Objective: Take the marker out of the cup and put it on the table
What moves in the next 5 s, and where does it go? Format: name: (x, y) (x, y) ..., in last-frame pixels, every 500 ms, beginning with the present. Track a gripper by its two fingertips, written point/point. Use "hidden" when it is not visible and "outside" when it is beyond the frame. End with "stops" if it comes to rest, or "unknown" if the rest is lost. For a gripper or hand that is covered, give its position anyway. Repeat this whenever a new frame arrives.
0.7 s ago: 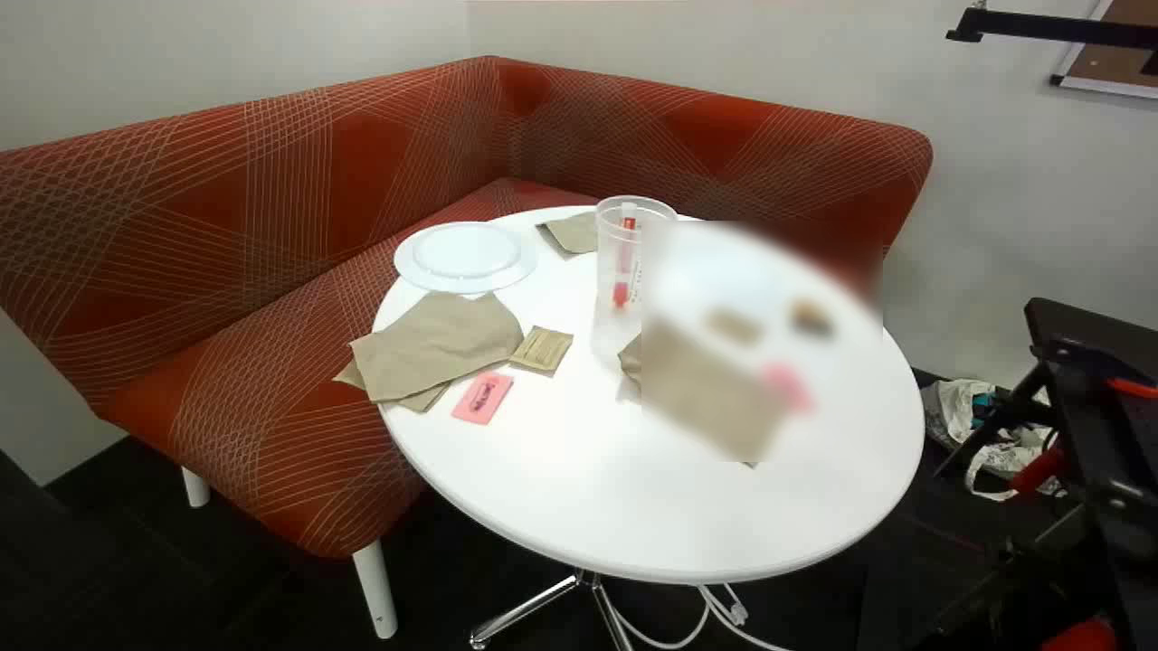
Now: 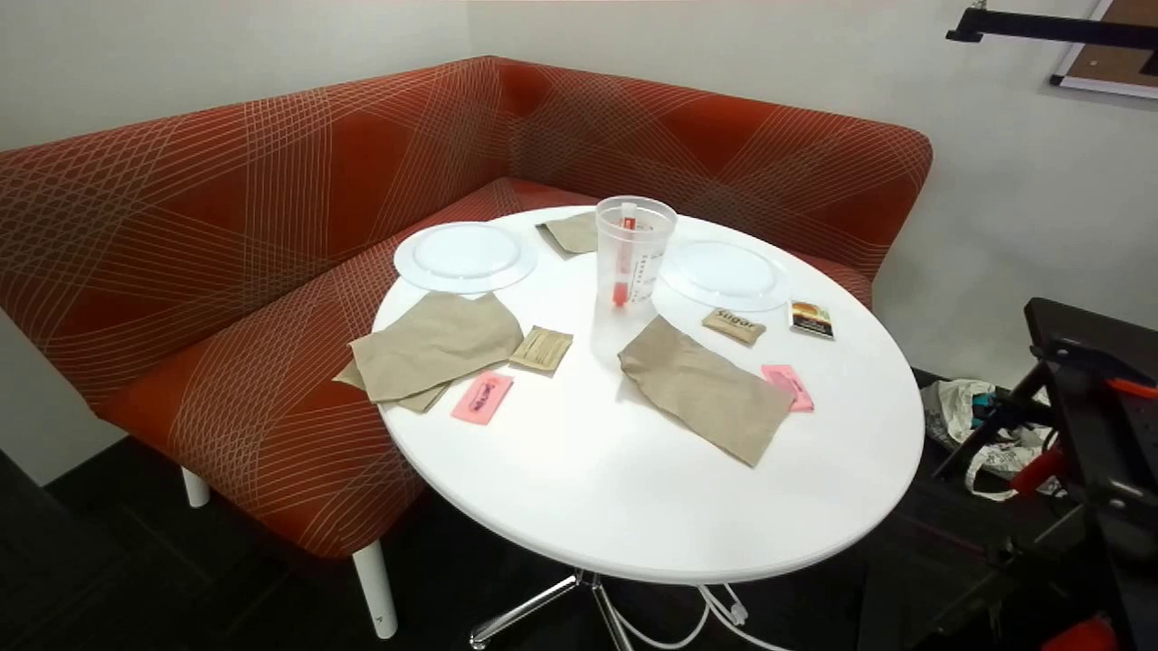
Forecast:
gripper: outside outside outside (773, 42)/(687, 36) (725, 122)/(642, 122) (707, 157)/(629, 159) (709, 160)/(631, 163) (692, 183)/(638, 187) (672, 188)/(618, 193) (656, 199)/(608, 205) (643, 207)/(599, 212)

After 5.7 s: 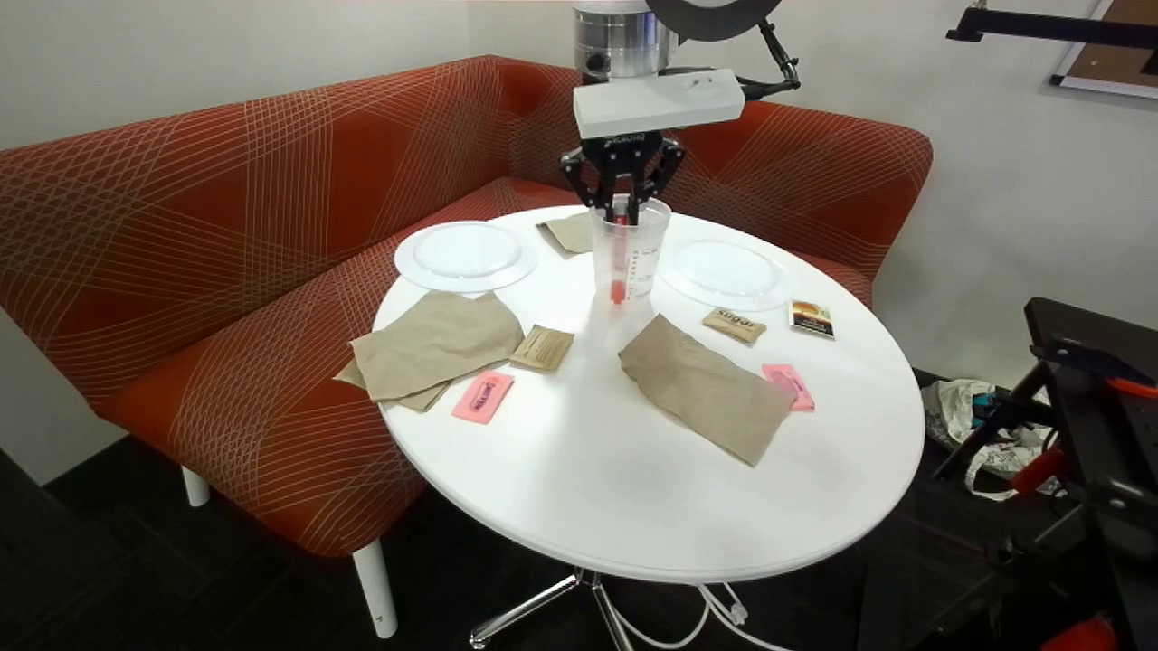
red and white Expo marker: (621, 251) (621, 251) (619, 233) (642, 171) (655, 107) (670, 129) (687, 183) (678, 277) (640, 334) (611, 381) (603, 400)
gripper: (633, 226)/(609, 230) (627, 228)/(612, 231) (623, 214)/(607, 216) (649, 158)/(632, 159) (663, 72)/(644, 72) (671, 83)/(653, 87) (680, 142)/(669, 150) (656, 243)/(653, 255) (615, 328)/(612, 342) (589, 351)/(585, 366) (573, 328)/(556, 376)

